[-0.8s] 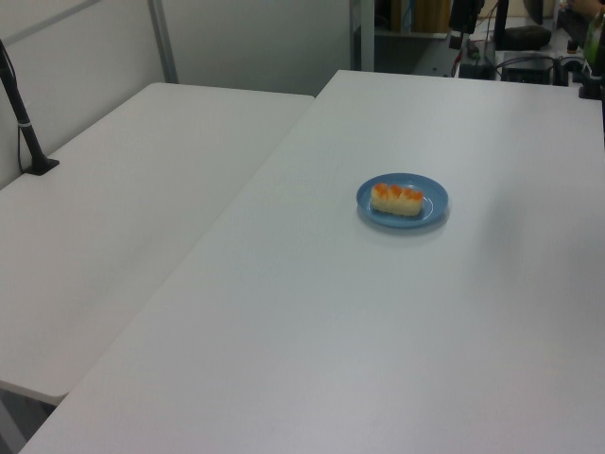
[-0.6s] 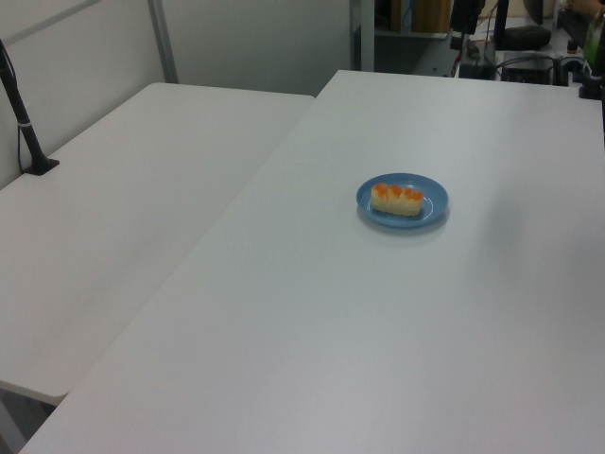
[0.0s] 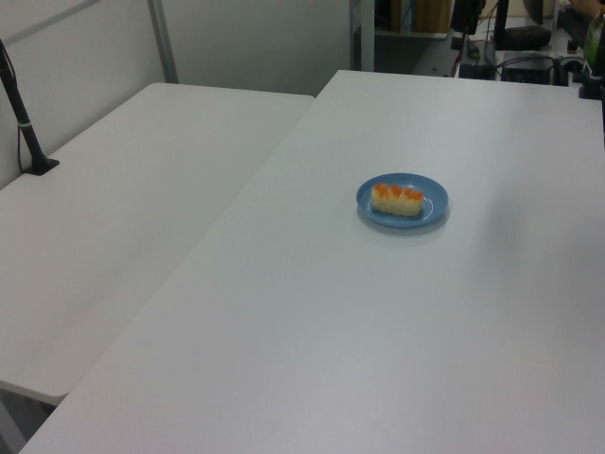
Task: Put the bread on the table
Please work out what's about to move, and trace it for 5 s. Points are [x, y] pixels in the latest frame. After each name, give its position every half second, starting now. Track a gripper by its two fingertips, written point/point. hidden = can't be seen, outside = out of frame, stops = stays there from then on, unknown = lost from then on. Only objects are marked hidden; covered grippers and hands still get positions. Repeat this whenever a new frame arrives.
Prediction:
toy bread loaf: [397, 200] [397, 200] [397, 200] [397, 200] [397, 200] [396, 201] [400, 188] [430, 161] [467, 142] [482, 143] [479, 147]
gripper: [469, 35]/[457, 50] [462, 49]/[451, 64] [430, 105]/[420, 122] [417, 158]/[401, 176] [412, 187]/[396, 206] [411, 193]/[398, 210] [405, 190]/[399, 198] [440, 151]/[436, 159] [479, 130]/[478, 138] [494, 134]/[491, 141] [491, 136]/[484, 152]

